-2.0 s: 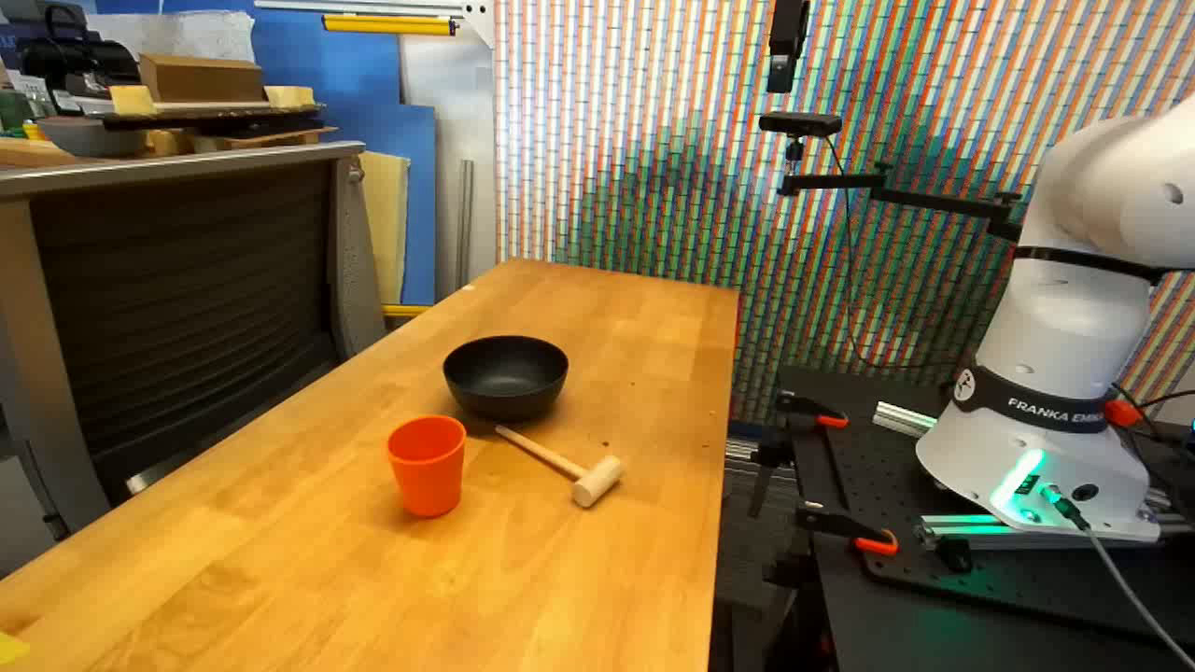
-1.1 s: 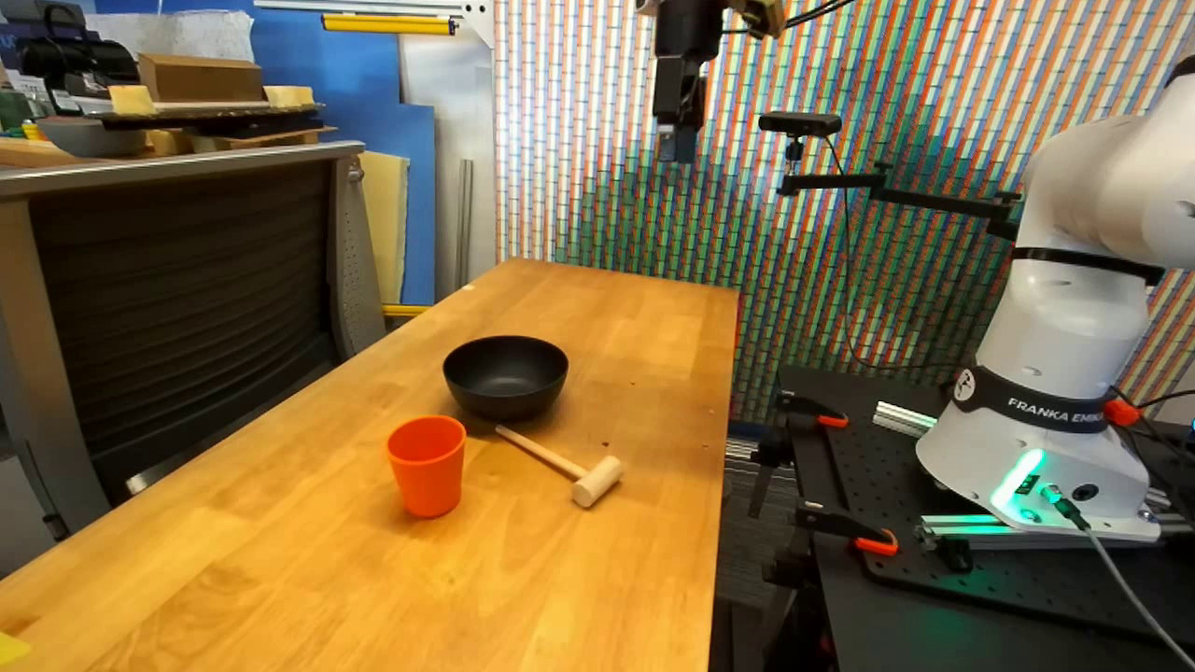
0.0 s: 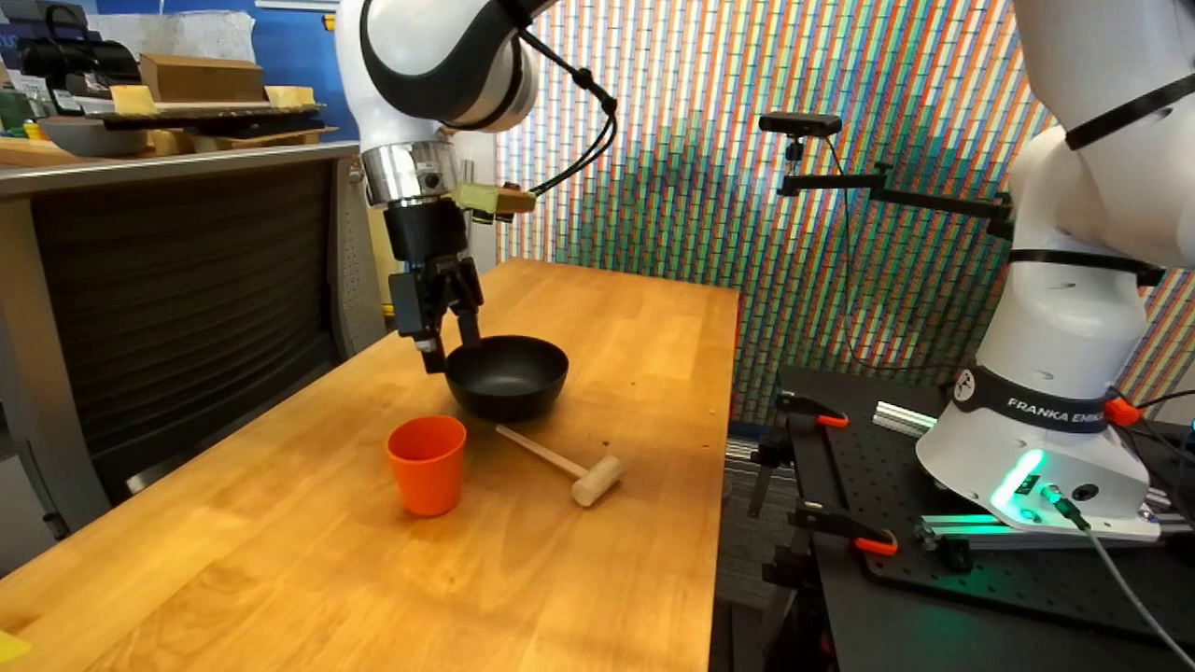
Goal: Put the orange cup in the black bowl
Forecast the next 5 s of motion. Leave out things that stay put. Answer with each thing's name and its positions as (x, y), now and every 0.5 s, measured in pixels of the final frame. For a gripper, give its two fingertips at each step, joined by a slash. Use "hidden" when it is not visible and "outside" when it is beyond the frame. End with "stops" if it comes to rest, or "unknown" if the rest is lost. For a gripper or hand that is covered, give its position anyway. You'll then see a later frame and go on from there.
gripper: (473, 347)/(442, 372) (467, 383)/(433, 411) (467, 409)/(435, 439) (464, 435)/(453, 446) (464, 426)/(459, 430) (446, 293)/(441, 294) (460, 224)/(455, 224) (450, 208)/(446, 209) (456, 242)/(451, 245) (458, 289)/(444, 312) (468, 339)/(456, 375)

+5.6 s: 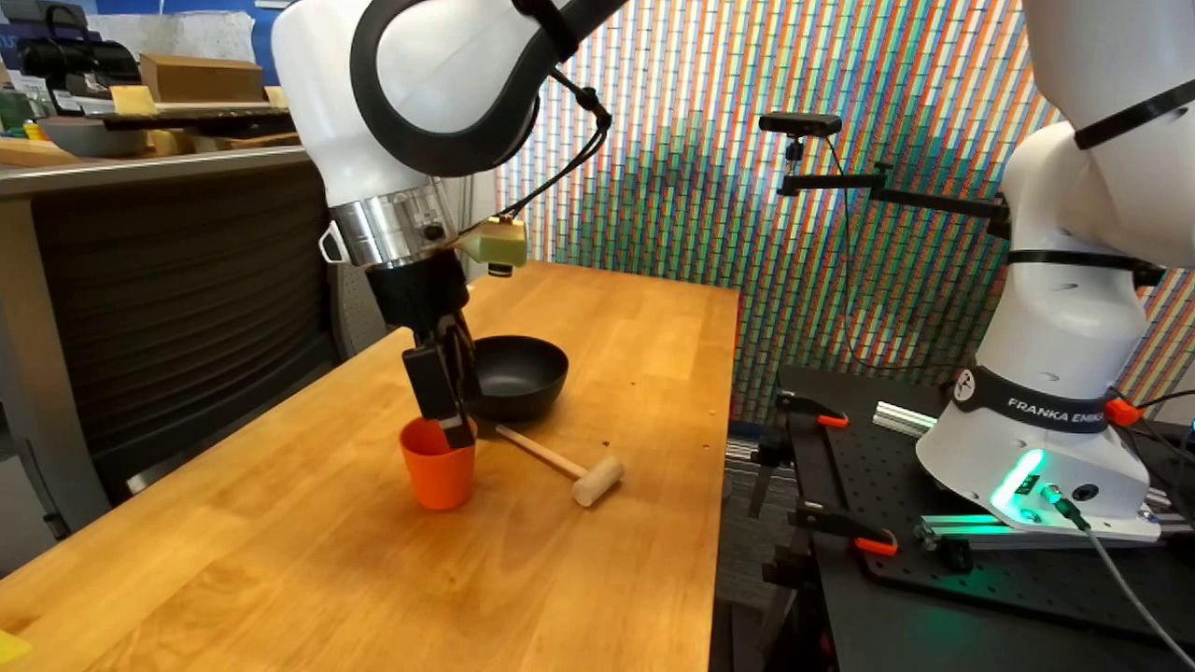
orange cup: (439, 461) (439, 461) (439, 461) (443, 459) (446, 459) (446, 459) (446, 459) (443, 445) (428, 371) (453, 312) (489, 326)
gripper: (473, 399)/(466, 442) (455, 409)/(446, 455) (450, 415)/(444, 462) (442, 412)/(437, 461) (431, 400)/(427, 449) (436, 398)/(432, 446) (443, 407)/(439, 456) (449, 421)/(447, 465) (440, 392)/(432, 429) (458, 250)/(437, 271) (511, 302)/(488, 325)

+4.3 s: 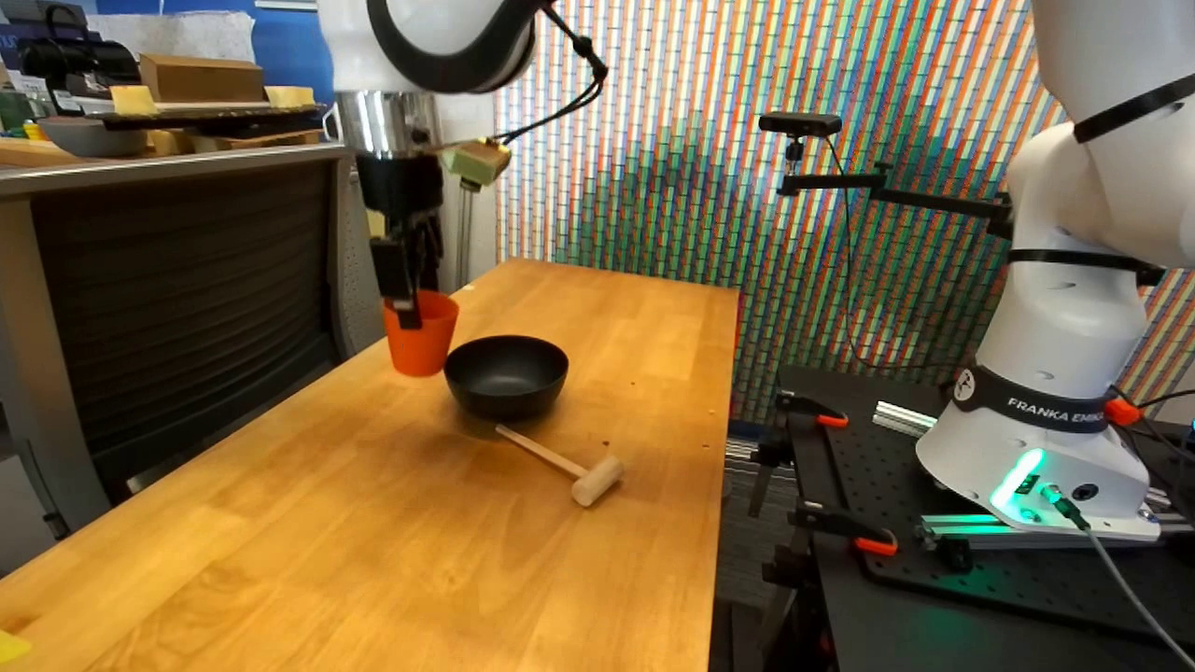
orange cup: (420, 332) (486, 296) (493, 360) (512, 361) (523, 362) (523, 362) (523, 362) (523, 362) (523, 362) (506, 365) (495, 368)
gripper: (431, 299)/(414, 325) (501, 268)/(478, 289) (506, 333)/(481, 356) (490, 320)/(455, 339) (489, 251)/(453, 263) (515, 184)/(485, 186) (517, 242)/(481, 236) (531, 318)/(496, 325) (534, 341)/(499, 350) (519, 350)/(483, 360) (512, 350)/(476, 360)

